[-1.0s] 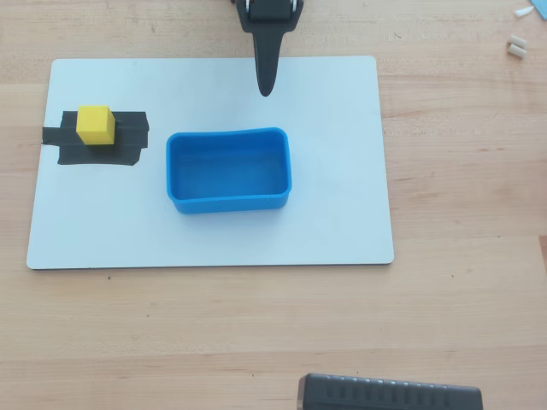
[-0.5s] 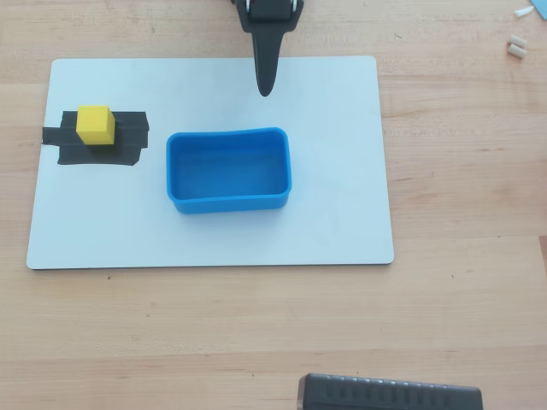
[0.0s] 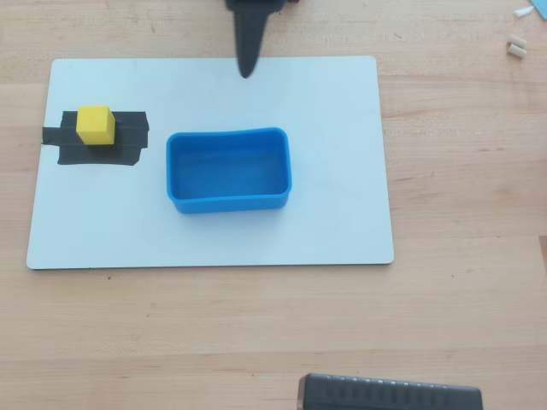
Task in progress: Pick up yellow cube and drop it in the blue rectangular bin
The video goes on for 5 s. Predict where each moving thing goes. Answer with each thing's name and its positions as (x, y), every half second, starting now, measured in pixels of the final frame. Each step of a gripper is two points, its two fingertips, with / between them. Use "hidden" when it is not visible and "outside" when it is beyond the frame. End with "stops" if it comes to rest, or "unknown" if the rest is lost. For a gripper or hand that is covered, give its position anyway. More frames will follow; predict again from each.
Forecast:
yellow cube: (96, 125) (96, 125) (96, 125) (96, 125) (96, 125) (102, 116) (109, 108) (170, 98) (224, 100) (245, 145) (262, 181)
gripper: (245, 77)/(245, 77) (163, 74)/(163, 74) (112, 89)/(112, 89) (81, 93)/(81, 99) (82, 94)/(76, 140) (104, 106)/(101, 149) (119, 101)/(115, 126) (160, 78)/(158, 104) (222, 101)/(224, 124) (248, 143)/(252, 163) (264, 149)/(273, 179)

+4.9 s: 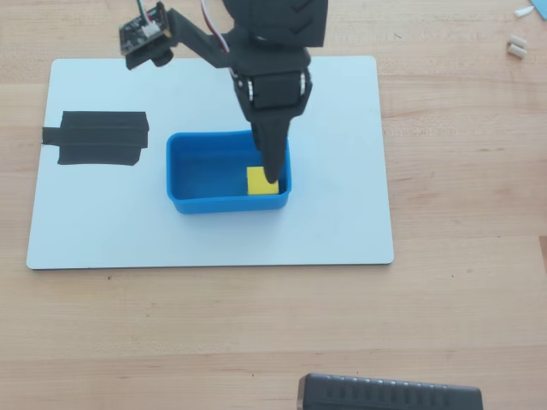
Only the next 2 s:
gripper: (264, 153)/(273, 181) (257, 115)/(257, 115) (277, 91)/(277, 91) (278, 101)/(278, 101) (277, 101)/(277, 101)

